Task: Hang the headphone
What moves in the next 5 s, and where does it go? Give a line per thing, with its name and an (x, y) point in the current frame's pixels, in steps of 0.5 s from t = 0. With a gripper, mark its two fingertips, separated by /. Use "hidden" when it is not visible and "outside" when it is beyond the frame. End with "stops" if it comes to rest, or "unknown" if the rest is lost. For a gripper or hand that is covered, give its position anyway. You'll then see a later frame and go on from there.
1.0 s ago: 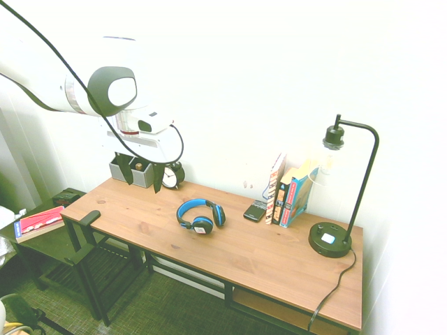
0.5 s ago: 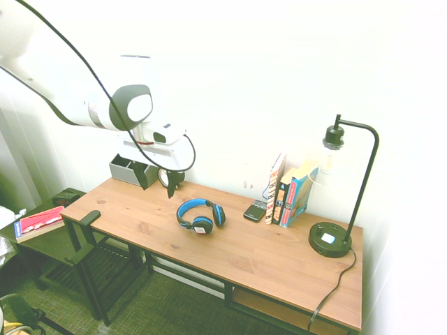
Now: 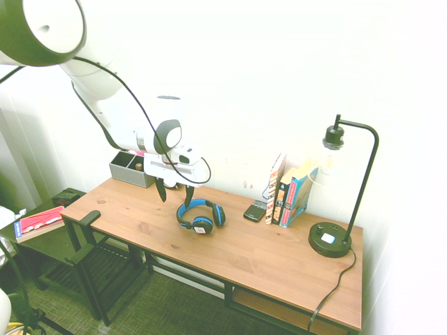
blue and black headphones: (200, 216) (200, 216) (199, 216) (197, 214) (193, 204) (150, 200) (104, 228) (68, 258) (69, 266) (72, 269) (78, 269)
gripper: (188, 206)/(168, 200) (191, 209)/(171, 204) (190, 211)/(173, 206) (185, 209)/(177, 207) (179, 198)/(178, 197) (142, 175)/(142, 175) (81, 210)/(81, 210) (54, 240)/(53, 239) (56, 250)/(55, 250) (55, 257)/(54, 257) (55, 256)/(54, 255)

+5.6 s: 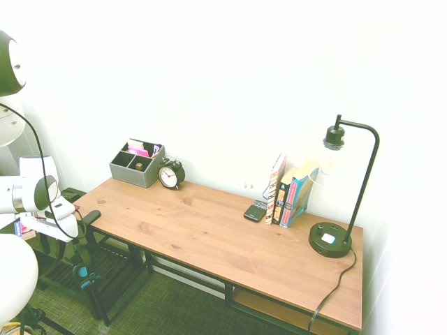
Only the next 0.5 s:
gripper: (61, 256)/(51, 252) (70, 230)/(50, 223)

